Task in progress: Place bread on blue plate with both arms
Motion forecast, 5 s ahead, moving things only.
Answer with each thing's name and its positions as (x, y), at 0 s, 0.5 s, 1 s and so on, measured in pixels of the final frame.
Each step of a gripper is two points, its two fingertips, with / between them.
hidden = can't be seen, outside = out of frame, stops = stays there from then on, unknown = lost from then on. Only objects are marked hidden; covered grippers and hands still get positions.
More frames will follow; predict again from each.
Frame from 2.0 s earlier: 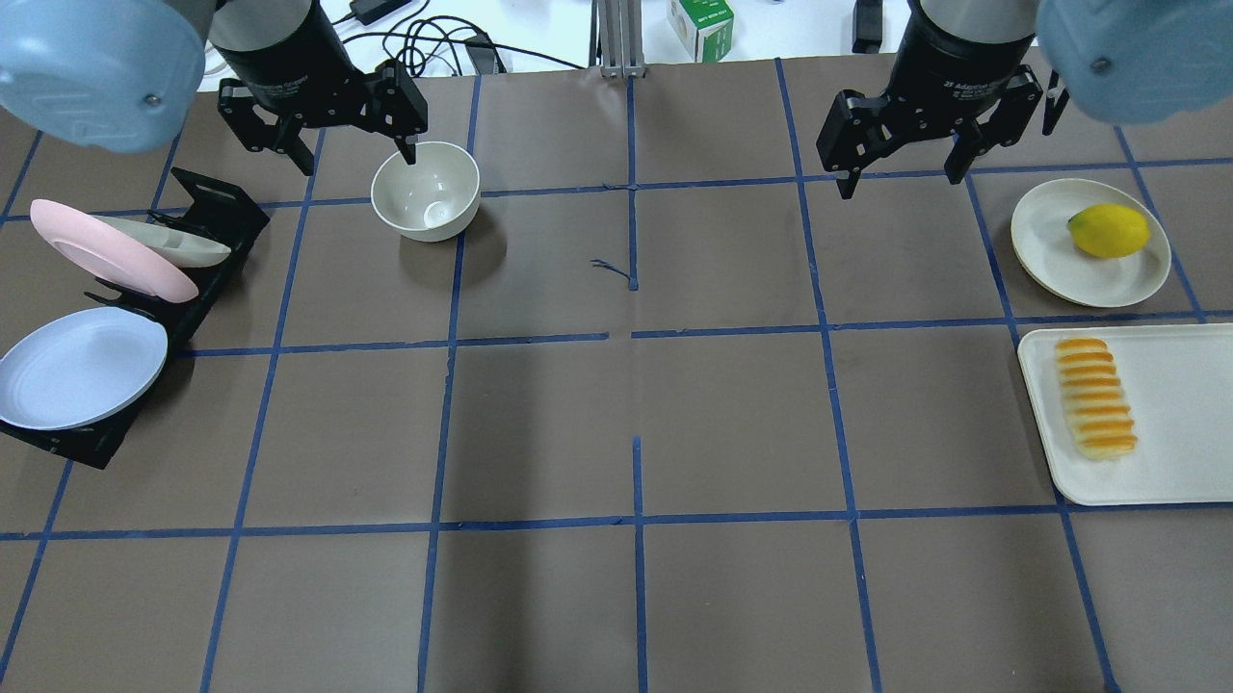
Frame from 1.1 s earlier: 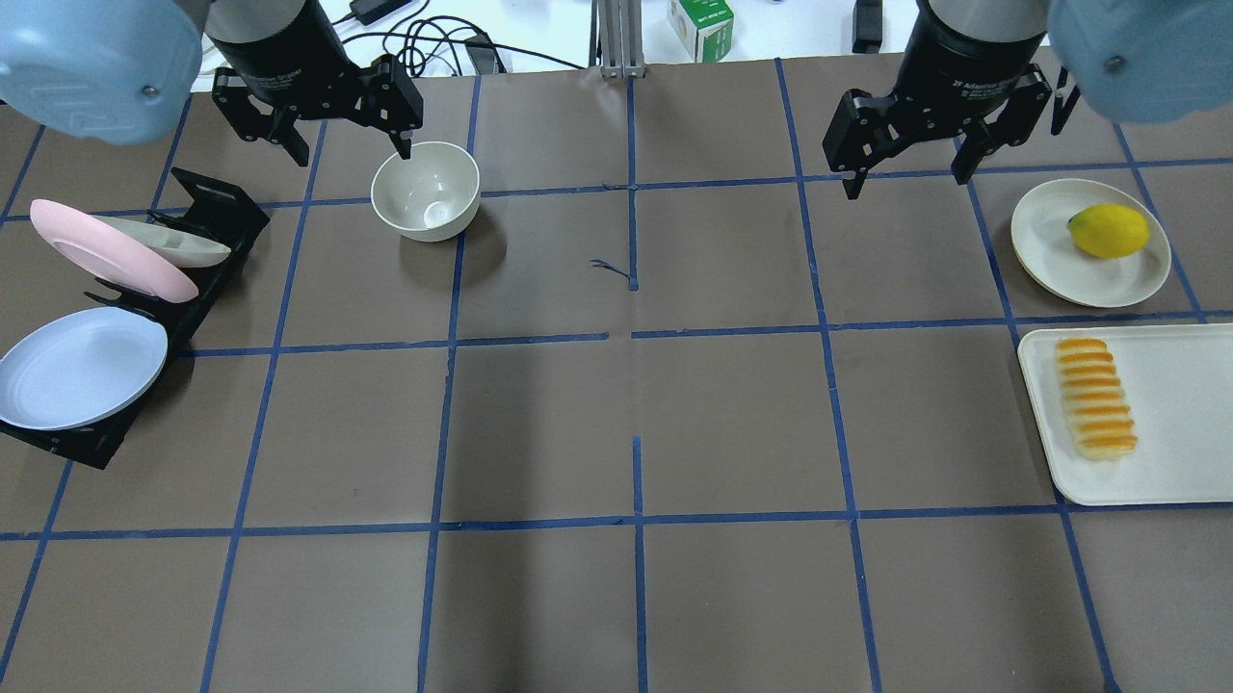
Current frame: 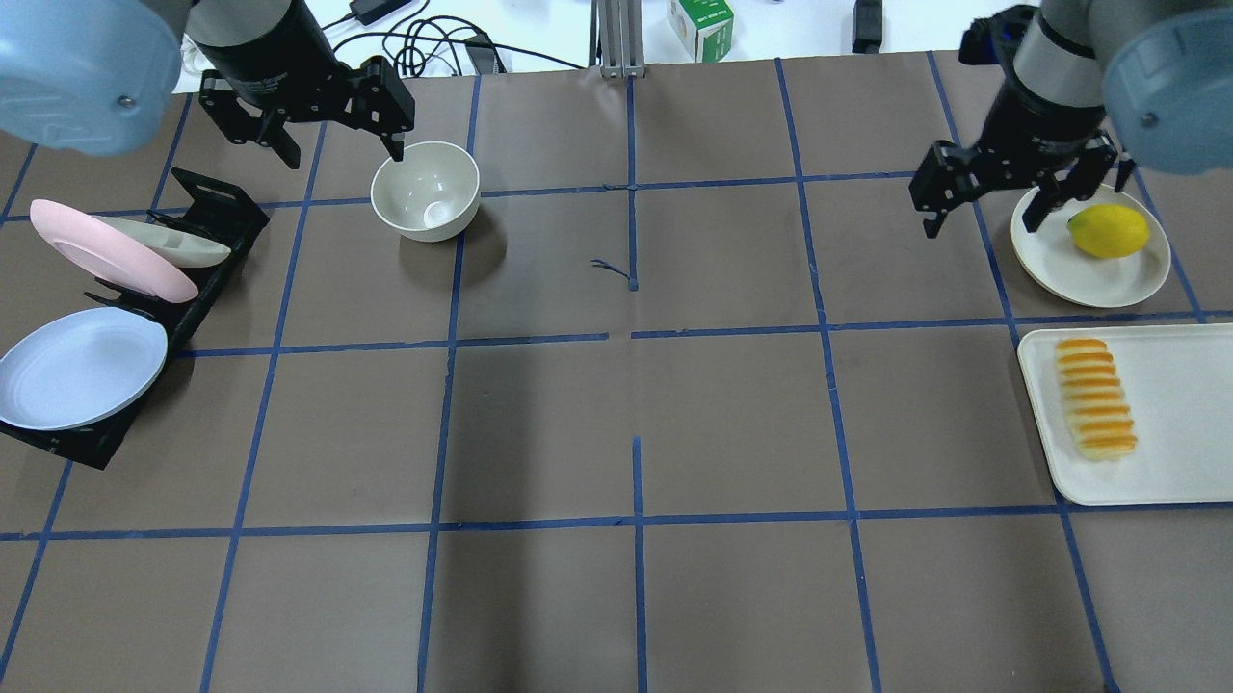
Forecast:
blue plate: (79, 368) (79, 368) (79, 368) (79, 368) (79, 368) (79, 368) (78, 367) (76, 365) (66, 363) (52, 361) (84, 347)
ridged golden bread: (1094, 397) (1094, 397) (1094, 397) (1094, 397) (1094, 397) (1094, 397) (1094, 397) (1094, 397) (1100, 386) (1108, 371) (1107, 351)
robot's left gripper: (298, 161)/(392, 153) (146, 136)/(245, 114) outside/(43, 184) outside outside outside/(15, 374) outside/(13, 394) outside/(4, 415) outside outside outside
robot's right gripper: (933, 234)/(1024, 229) (1013, 300)/(1094, 294) (1043, 339)/(1119, 331) (1071, 364)/(1145, 355) (1063, 376)/(1136, 367) (1063, 377)/(1135, 368) (1060, 379)/(1131, 370) (1052, 394)/(1123, 386) (1056, 403)/(1111, 396) (1091, 383)/(1104, 381) (1095, 355)/(1109, 353)

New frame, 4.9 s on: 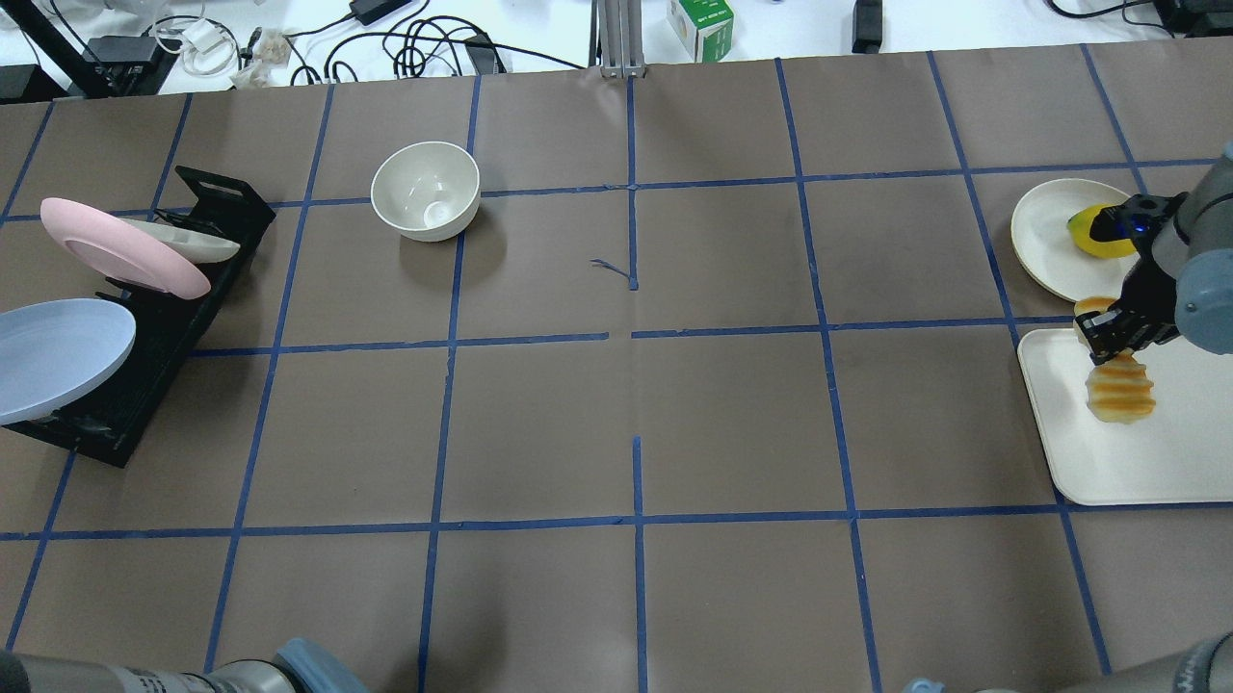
blue plate: (42, 360) (208, 308) (373, 257) (497, 262) (564, 276) (615, 296) (622, 300) stops
ridged golden bread: (1114, 360) (1087, 324) (1060, 289) (1009, 266) (970, 277) (909, 284) (834, 295) (757, 306) (687, 316) (655, 317) (632, 316)
robot's left gripper: outside (76, 340)/(76, 340) (298, 293)/(298, 293) (430, 312)/(430, 312) (509, 324)/(509, 324) (574, 351)/(574, 351) (578, 355)/(589, 335) (525, 271)/(559, 214) (439, 222)/(501, 158) (392, 258)/(467, 202) (332, 228)/(422, 198)
robot's right gripper: (1097, 362)/(1111, 360) (1075, 324)/(1089, 321) (1043, 287)/(1053, 285) (997, 268)/(1008, 266) (952, 263)/(964, 262) (895, 268)/(906, 267) (849, 271)/(860, 271) (790, 278)/(800, 278) (679, 299)/(688, 300) (647, 306)/(657, 307) (612, 292)/(671, 303)

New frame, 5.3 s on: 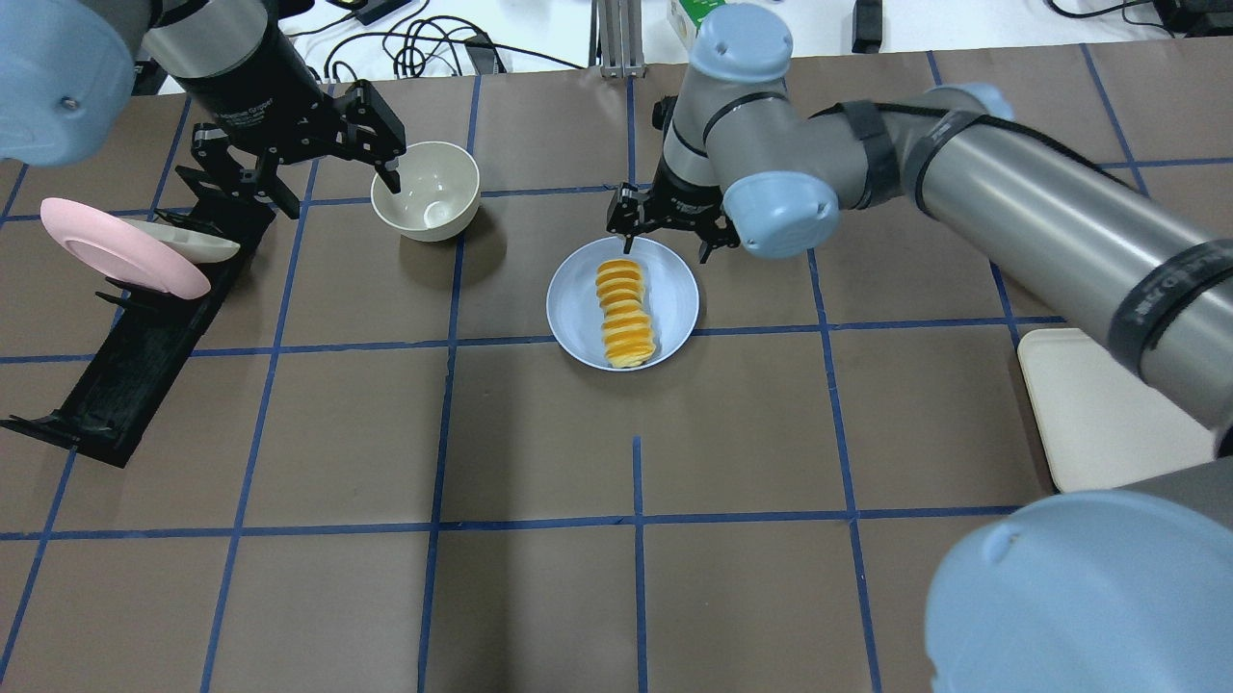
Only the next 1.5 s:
robot's left gripper: (302, 213)/(394, 189) (290, 212)/(382, 188) (271, 213)/(367, 194) (250, 208)/(351, 196)
robot's right gripper: (632, 249)/(701, 259) (790, 179)/(876, 172) (880, 181)/(983, 176) (879, 184)/(981, 176)

